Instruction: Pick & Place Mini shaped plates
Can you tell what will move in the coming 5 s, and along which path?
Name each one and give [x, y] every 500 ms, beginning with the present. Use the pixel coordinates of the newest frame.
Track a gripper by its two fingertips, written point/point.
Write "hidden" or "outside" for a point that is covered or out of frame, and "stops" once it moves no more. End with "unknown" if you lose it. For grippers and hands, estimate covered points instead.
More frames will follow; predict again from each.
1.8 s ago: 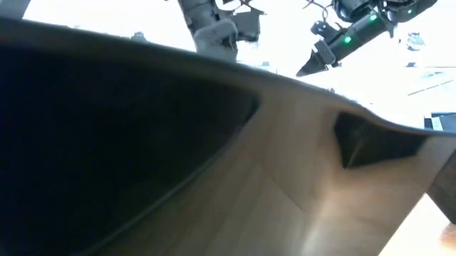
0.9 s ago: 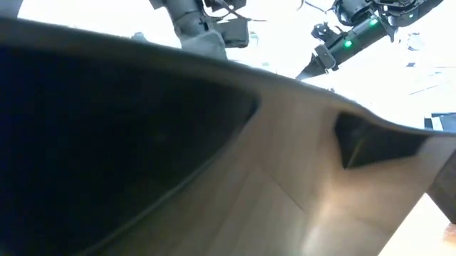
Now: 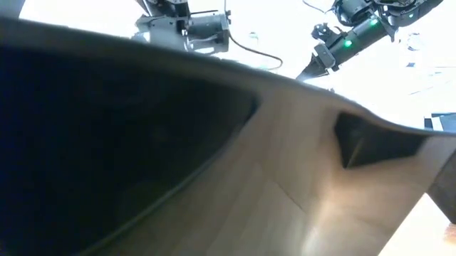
robot's left gripper: [188, 134]/[183, 135] [201, 124]/[198, 124] [195, 139]/[193, 140] [166, 127]/[163, 128] [135, 89]/[135, 85] [105, 92]/[101, 90] [119, 82]/[118, 81] [150, 70]/[155, 66] [182, 41]/[189, 30] [196, 14]/outside [197, 12]/outside
robot's right gripper: [297, 79]/[299, 79] [297, 78]/[299, 79] [297, 78]/[299, 79] [297, 78]/[299, 79] [297, 79]/[300, 80] [300, 85]/[304, 87] [317, 94]/[321, 98] [361, 116]/[354, 121] [369, 138]/[362, 142] [372, 149]/[366, 152] [394, 161]/[395, 166]

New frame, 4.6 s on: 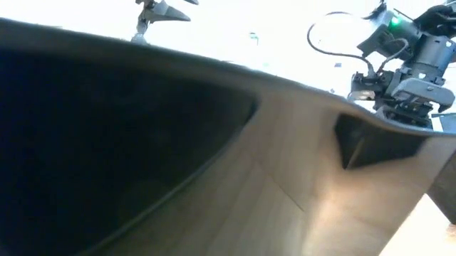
dark curved mini plate: hidden hidden hidden hidden hidden [282, 72] [263, 70] hidden hidden hidden hidden
robot's left gripper: [196, 12]/outside [197, 12]/outside [197, 11]/outside [197, 11]/outside [197, 11]/outside outside outside outside outside stops
robot's right gripper: [375, 155]/[370, 157] [397, 161]/[399, 166] [399, 169]/[407, 174] [372, 144]/[372, 144] [322, 81]/[322, 81] [284, 60]/[284, 60] [257, 70]/[257, 70] [249, 70]/[249, 70] [249, 70]/[249, 70] [246, 63]/[246, 63] [275, 72]/[274, 73]

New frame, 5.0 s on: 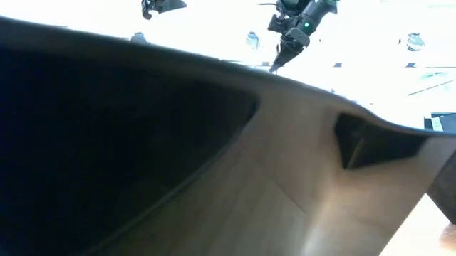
robot's right gripper: [273, 71]/[272, 72] [284, 90]/[278, 89] [282, 103]/[278, 100] [279, 89]/[275, 87] [275, 87]/[275, 87] [273, 89]/[273, 89] [254, 75]/[254, 75] [242, 81]/[242, 80] [250, 65]/[252, 65] [323, 73]/[326, 77] [386, 132]/[395, 136]

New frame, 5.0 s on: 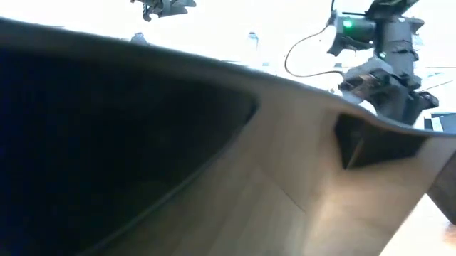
dark square mini plate: hidden hidden hidden [382, 108] [329, 78] hidden hidden hidden hidden hidden hidden
robot's right gripper: [391, 135]/[400, 138] [419, 159]/[427, 158] [417, 170]/[422, 169] [416, 135]/[416, 135] [315, 63]/[315, 63] [270, 69]/[270, 69] [267, 84]/[267, 84] [272, 88]/[272, 88] [270, 88]/[270, 88] [269, 88]/[271, 87] [286, 71]/[288, 72]

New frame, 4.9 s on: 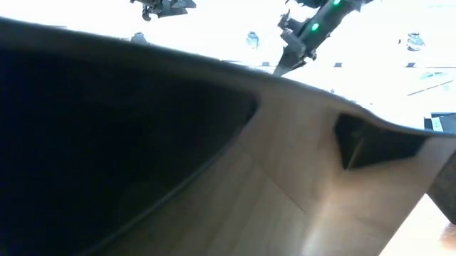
robot's left gripper: [192, 7]/[199, 1] [192, 7]/[199, 1] [192, 7]/outside [195, 3]/outside [196, 2]/outside [197, 0]/outside outside outside outside [259, 33]/[260, 23] [286, 80]/[284, 80]
robot's right gripper: [277, 74]/[279, 75] [396, 73]/[393, 80] outside outside outside [436, 146]/[436, 146] [323, 158]/[323, 158] [294, 155]/[294, 157] [309, 89]/[309, 101] [329, 56]/[327, 64] [330, 62]/[329, 68]

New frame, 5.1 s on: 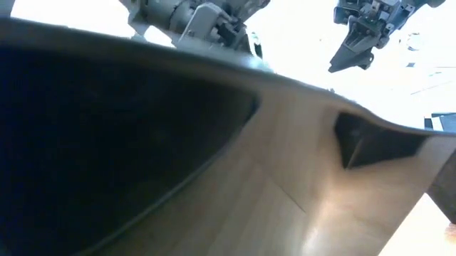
blue angular mini plate: hidden hidden hidden hidden [331, 88] [293, 40] [220, 46] hidden hidden hidden hidden
robot's left gripper: [293, 79]/[290, 78] [279, 101]/[266, 105] [286, 132]/[270, 147] [277, 149]/[265, 160] [318, 84]/[318, 84] [288, 16]/[288, 16] [211, 57]/[211, 57] [200, 71]/[200, 71] [197, 80]/[198, 80] [197, 76]/[200, 76] [174, 52]/[176, 52]
robot's right gripper: [330, 63]/[329, 69] [329, 63]/[328, 70] [326, 67]/[326, 72] [331, 86]/[331, 91] [326, 85]/[327, 90] [325, 74]/[325, 79] [320, 65]/[320, 69] [318, 69]/[319, 72] stops

